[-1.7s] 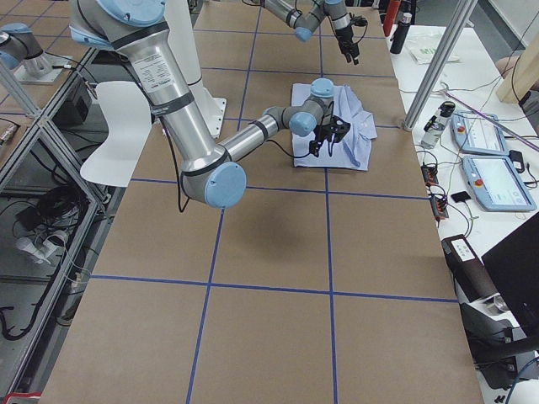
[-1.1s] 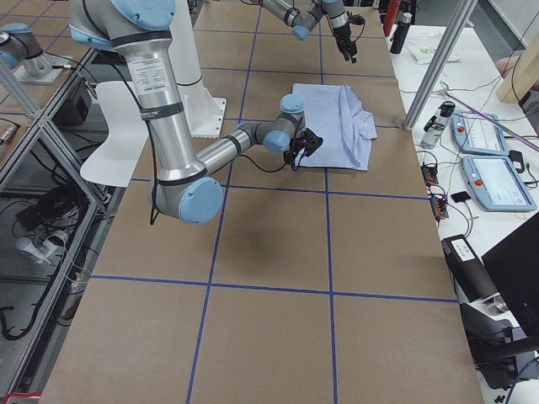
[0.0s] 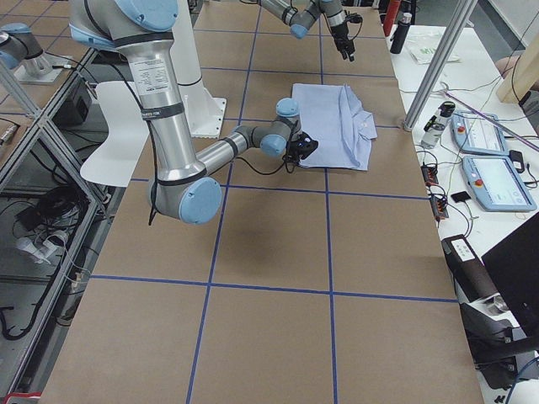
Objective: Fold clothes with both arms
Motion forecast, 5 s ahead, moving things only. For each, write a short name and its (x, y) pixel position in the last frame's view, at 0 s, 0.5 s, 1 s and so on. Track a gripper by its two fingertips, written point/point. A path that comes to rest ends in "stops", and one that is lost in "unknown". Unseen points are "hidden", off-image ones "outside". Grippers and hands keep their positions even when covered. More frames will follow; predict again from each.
light blue shirt: (332, 127) (313, 130) (295, 134) (276, 137) (274, 137) (274, 137) (274, 137) (275, 136) (276, 136) (290, 129) (305, 122)
robot's left gripper: (346, 60)/(352, 62) (345, 59)/(351, 61) (343, 57)/(349, 59) (333, 55)/(339, 56) (306, 67)/(313, 69) (290, 87)/(297, 90) (289, 90)/(295, 94) (290, 93)/(294, 95) (294, 93)/(294, 93) (320, 86)/(320, 86) (355, 83)/(356, 84)
robot's right gripper: (298, 163)/(297, 163) (286, 154)/(286, 154) (239, 136)/(239, 136) (212, 128)/(208, 132) (249, 120)/(234, 132) (277, 126)/(262, 141) (280, 131)/(265, 145) (281, 131)/(266, 146) (281, 128)/(266, 142) (281, 127)/(267, 141) (284, 121)/(270, 136)

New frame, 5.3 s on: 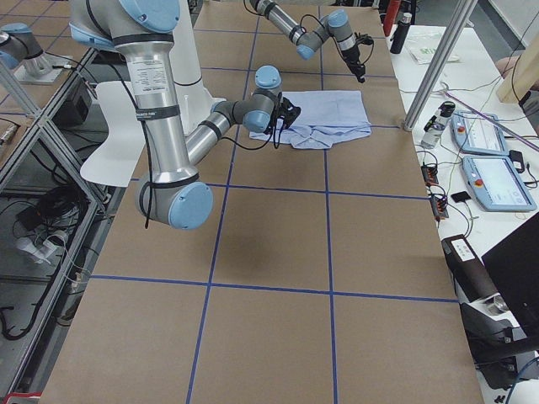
robot's left gripper: (361, 83)/(362, 83) (347, 64)/(351, 65) (343, 57)/(347, 58) (341, 57)/(346, 59) (341, 57)/(346, 59) (341, 57)/(346, 58) (340, 55)/(345, 56) (337, 52)/(341, 53) stops
robot's right gripper: (284, 118)/(271, 133) (282, 111)/(271, 126) (268, 114)/(266, 128) (269, 118)/(270, 130) (268, 133)/(271, 143) (265, 146)/(270, 157) (273, 131)/(279, 141) (282, 124)/(287, 133) (289, 136)/(295, 144) (301, 152)/(310, 161) (307, 145)/(316, 155)

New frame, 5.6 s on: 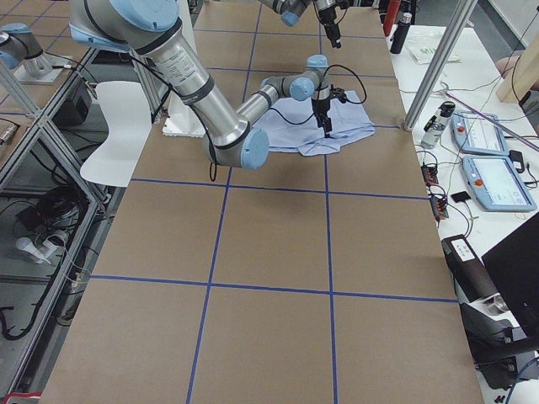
robot's right gripper: (320, 128)/(327, 138) (328, 135)/(335, 145) (341, 152)/(350, 162) (334, 143)/(338, 156) (305, 130)/(299, 145) (280, 130)/(269, 143) (272, 138)/(259, 150) (270, 140)/(257, 150) (267, 141)/(255, 151) (265, 144)/(256, 151) (261, 144)/(260, 145)

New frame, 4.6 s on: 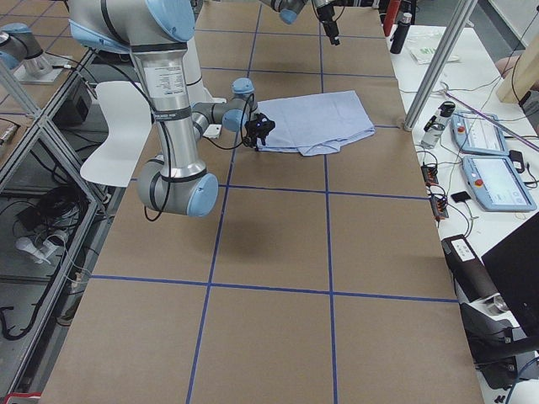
light blue shirt: (311, 123) (309, 123) (307, 123) (305, 124) (304, 124) (303, 124) (303, 124) (303, 124) (301, 123) (297, 121) (304, 120)
robot's left gripper: (334, 46)/(338, 46) (334, 46)/(338, 46) (332, 45)/(336, 45) (301, 63)/(307, 62) (270, 85)/(276, 85) (253, 93)/(259, 94) (248, 96)/(252, 98) (249, 98)/(250, 99) (248, 96)/(248, 96) (247, 81)/(247, 81) (280, 69)/(280, 69)
robot's right gripper: (264, 145)/(257, 151) (261, 144)/(260, 144) (255, 140)/(255, 140) (246, 136)/(245, 136) (244, 136)/(243, 137) (244, 135)/(243, 135) (244, 133)/(243, 134) (244, 133)/(243, 134) (243, 131)/(242, 132) (244, 118)/(243, 119) (273, 114)/(272, 115)

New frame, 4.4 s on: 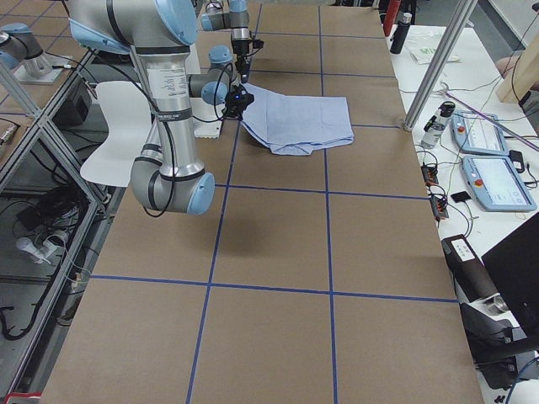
light blue shirt: (296, 121) (303, 120) (311, 119) (318, 118) (322, 119) (324, 119) (327, 120) (330, 119) stops
robot's left gripper: (245, 84)/(245, 84) (274, 70)/(274, 70) (308, 70)/(309, 70) (328, 70)/(328, 70) (340, 71)/(340, 71) (348, 79)/(348, 79) (353, 84)/(353, 84) (354, 85)/(359, 85) (356, 78)/(362, 79) (346, 57)/(350, 56) (335, 29)/(334, 31)
robot's right gripper: (242, 120)/(241, 120) (267, 114)/(267, 115) (297, 115)/(297, 115) (324, 112)/(323, 113) (338, 115)/(337, 115) (347, 122)/(347, 123) (350, 129)/(350, 130) (355, 128)/(349, 134) (360, 118)/(350, 130) (356, 119)/(345, 133) (344, 139)/(339, 157)

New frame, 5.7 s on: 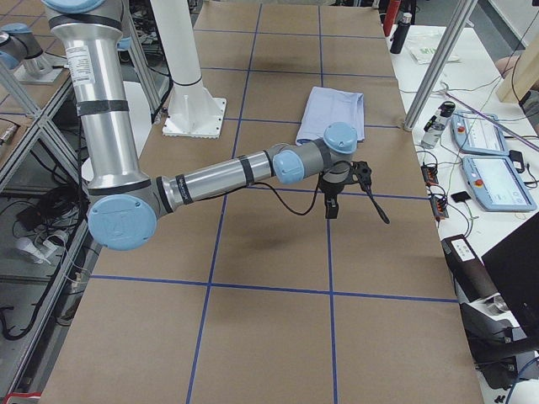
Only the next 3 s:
robot's left gripper: outside/(323, 0) outside outside stops
robot's right gripper: (325, 193)/(329, 217) (321, 209)/(327, 235) (321, 211)/(327, 237) (319, 214)/(324, 240) (319, 221)/(324, 248) stops

